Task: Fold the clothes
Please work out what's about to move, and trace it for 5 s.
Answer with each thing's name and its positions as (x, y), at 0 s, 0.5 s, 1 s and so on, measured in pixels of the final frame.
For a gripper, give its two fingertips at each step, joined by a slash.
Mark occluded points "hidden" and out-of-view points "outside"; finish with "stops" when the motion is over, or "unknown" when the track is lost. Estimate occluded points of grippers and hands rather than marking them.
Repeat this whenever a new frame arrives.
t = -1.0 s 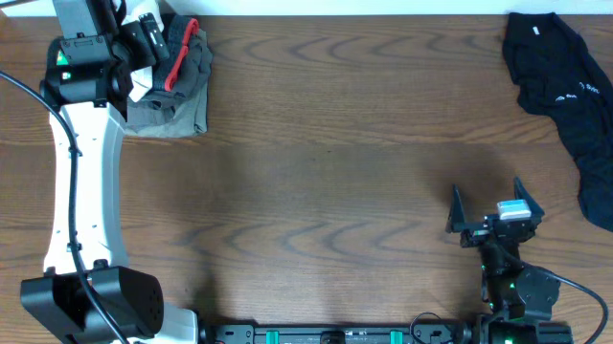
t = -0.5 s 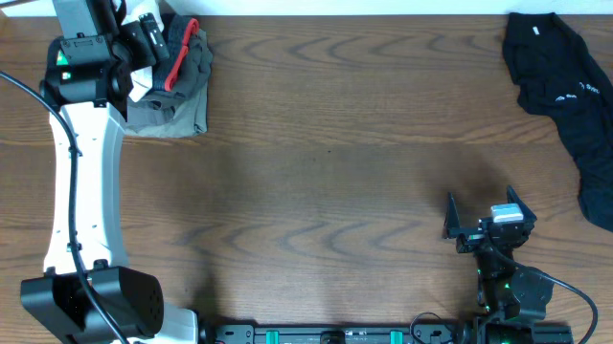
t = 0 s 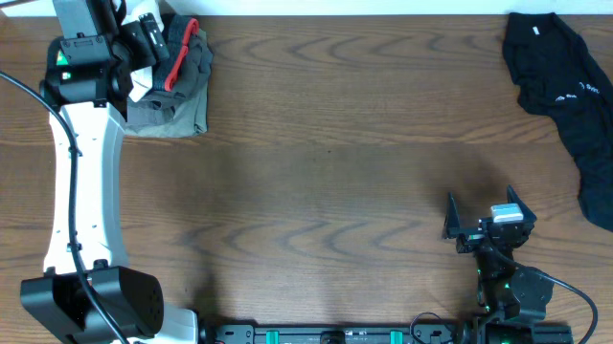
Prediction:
robot's left gripper: (96, 47)/(150, 32) (96, 47)/(150, 32) (105, 68)/(158, 54) (138, 95)/(191, 86) (162, 169)/(212, 164) (166, 192)/(215, 188) stops

